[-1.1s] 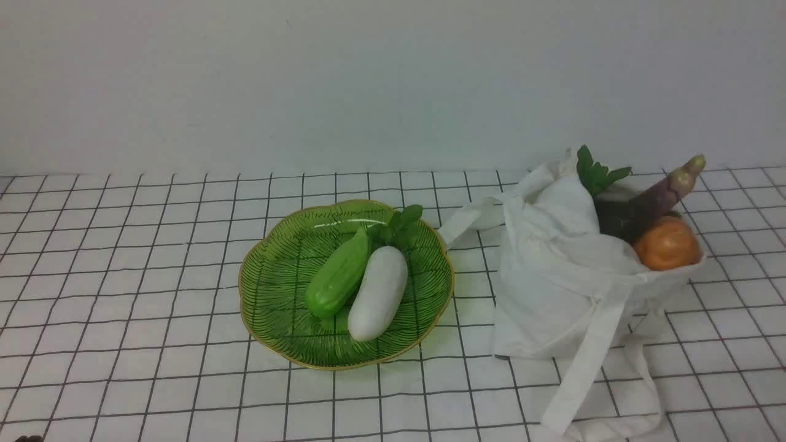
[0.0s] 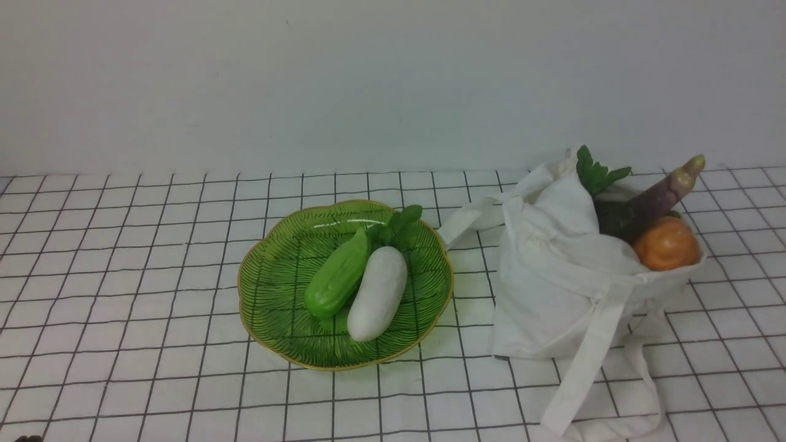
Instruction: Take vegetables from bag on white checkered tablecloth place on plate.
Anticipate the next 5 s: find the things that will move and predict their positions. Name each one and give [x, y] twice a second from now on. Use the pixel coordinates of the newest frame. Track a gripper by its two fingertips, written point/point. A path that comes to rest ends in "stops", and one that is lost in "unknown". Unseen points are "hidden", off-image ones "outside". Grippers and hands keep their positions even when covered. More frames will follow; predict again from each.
long dark purple eggplant: [643, 206] [643, 206] [643, 206] [645, 205] [646, 180] [573, 144] [350, 300] [336, 307] [345, 308] stops
robot's right gripper: outside outside [781, 162]/outside [665, 163]/[721, 172] [701, 139]/[725, 141] [606, 75]/[628, 76] [356, 251]/[375, 244] [323, 250]/[363, 230] [450, 68]/[495, 47] outside outside

